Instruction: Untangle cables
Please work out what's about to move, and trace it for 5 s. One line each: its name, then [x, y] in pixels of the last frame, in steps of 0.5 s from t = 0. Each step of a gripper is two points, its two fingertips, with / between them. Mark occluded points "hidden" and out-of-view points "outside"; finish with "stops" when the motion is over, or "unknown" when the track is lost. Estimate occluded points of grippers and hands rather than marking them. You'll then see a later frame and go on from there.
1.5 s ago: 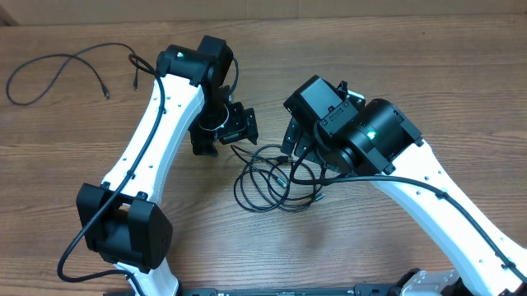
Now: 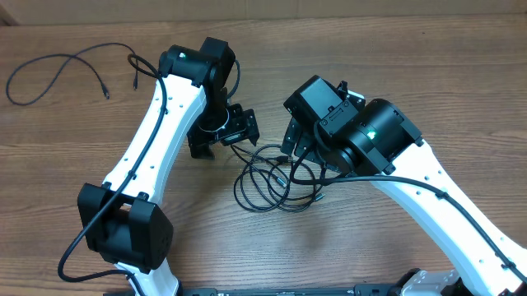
robot's left gripper: [215, 158]/[255, 144] [210, 158]/[251, 142] [209, 158]/[249, 142] [215, 166]/[255, 151] [222, 169]/[260, 156] [226, 169]/[260, 156] [226, 168]/[258, 155] [227, 168]/[259, 155] [235, 162]/[262, 150] [242, 156]/[257, 149] [250, 149]/[251, 149]

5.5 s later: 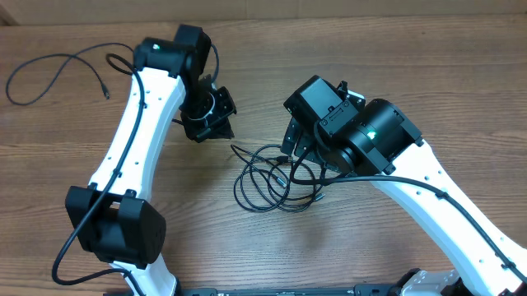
robot's left gripper: [232, 135]/[232, 135] [201, 111]/[201, 111] [185, 114]/[196, 107] [184, 114]/[197, 107] [193, 114]/[201, 109] [193, 114]/[201, 109] [193, 114]/[201, 109] [197, 112]/[197, 112] [197, 112]/[197, 112] [197, 112]/[197, 112] [185, 111]/[186, 111]
robot's right gripper: [297, 142]/[344, 158] [297, 142]/[344, 158] [297, 142]/[344, 158] [297, 142]/[344, 158] [297, 142]/[344, 158] [297, 142]/[344, 158] [297, 142]/[344, 158] [297, 142]/[344, 158] [290, 133]/[337, 149] [268, 113]/[311, 131] [301, 109]/[344, 131]

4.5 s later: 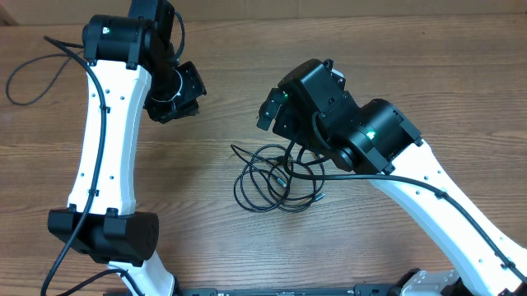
robot's left gripper: [197, 112]/[197, 112] [185, 111]/[186, 111] [163, 110]/[164, 110] [148, 114]/[159, 106] [134, 124]/[173, 96] [151, 117]/[188, 91] [132, 111]/[174, 90] [156, 92]/[195, 84] [99, 111]/[148, 89] [112, 121]/[156, 99] [119, 124]/[162, 103]
robot's right gripper: [268, 113]/[311, 131] [301, 109]/[344, 131] [291, 117]/[331, 139] [278, 132]/[314, 151] [261, 142]/[295, 159] [257, 144]/[293, 157] [252, 135]/[287, 148] [250, 138]/[284, 151] [249, 139]/[283, 152] [256, 145]/[286, 148] [257, 178]/[276, 171]

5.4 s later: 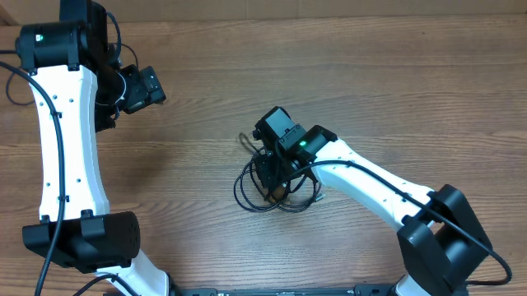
black USB cable: [269, 172] [260, 153] [260, 139] [270, 132] [279, 129] [300, 119] [317, 105] [322, 92] [319, 86] [311, 85] [312, 85]
coiled cable with silver plugs: [283, 182] [275, 181] [270, 179] [268, 177] [268, 174] [268, 174] [268, 174] [270, 171] stops
robot's left gripper: [119, 124]/[162, 103] [134, 125]/[175, 104] [160, 137]/[201, 121] [186, 136]/[221, 122] [210, 94]/[232, 80] [234, 95]/[260, 109] [272, 84]/[288, 105] [278, 81]/[293, 95] [244, 74]/[267, 58] [260, 92]/[276, 50] [278, 94]/[288, 45]
robot's right gripper: [266, 176]/[266, 176] [239, 133]/[239, 133] [234, 81]/[234, 81] [260, 54]/[260, 54] [284, 68]/[284, 68] [328, 42]/[328, 42] [325, 31]/[325, 31] [327, 17]/[327, 17] [337, 7]/[337, 7] [329, 14]/[329, 14] [328, 13]/[328, 13]

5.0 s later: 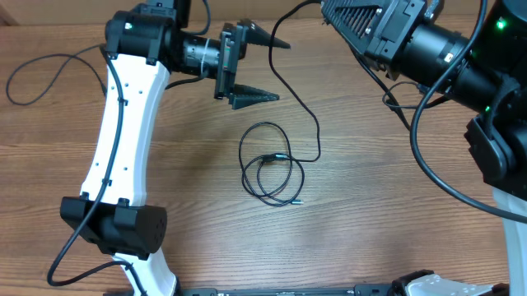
black USB cable: [312, 85] [309, 80] [306, 76] [305, 76] [307, 80] [295, 78] [276, 73] [251, 77] [218, 94] [195, 103] [192, 109]
robot's left gripper: [280, 93]/[289, 47] [284, 93]/[293, 58] [287, 89]/[293, 61] [286, 88]/[293, 63] [301, 88]/[305, 76] [301, 82]/[301, 82] [291, 49]/[291, 49] [252, 13]/[252, 13] [203, 19]/[204, 19] [169, 48]/[169, 48] [170, 57]/[170, 57]
robot's right gripper: [328, 13]/[328, 13] outside outside outside outside outside [365, 20]/[375, 36] [374, 57]/[408, 86] [382, 76]/[421, 105] [373, 75]/[412, 104] [350, 84]/[392, 99]

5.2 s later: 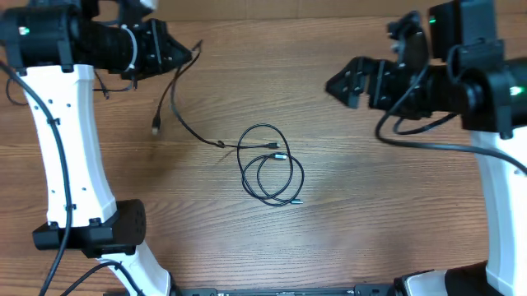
black USB cable: [193, 111] [188, 125] [173, 136] [174, 142] [175, 148] [150, 143] [158, 109] [154, 128] [150, 129] [169, 122] [205, 112]
robot's left gripper: [191, 56]/[191, 56] [159, 72]/[159, 72] [103, 90]/[103, 90] [169, 67]/[169, 67] [147, 108]/[148, 108] [96, 98]/[96, 98] [101, 63]/[101, 63] [116, 85]/[116, 85] [114, 69]/[114, 69] [137, 67]/[137, 67] [200, 43]/[200, 43]
robot's right gripper: [329, 92]/[371, 99] [294, 107]/[336, 110] [295, 105]/[336, 108] [299, 101]/[342, 104] [301, 100]/[344, 102] [302, 102]/[346, 102] [303, 103]/[347, 104] [303, 103]/[347, 103] [279, 112]/[315, 103] [220, 151]/[241, 124] [198, 144]/[215, 129]

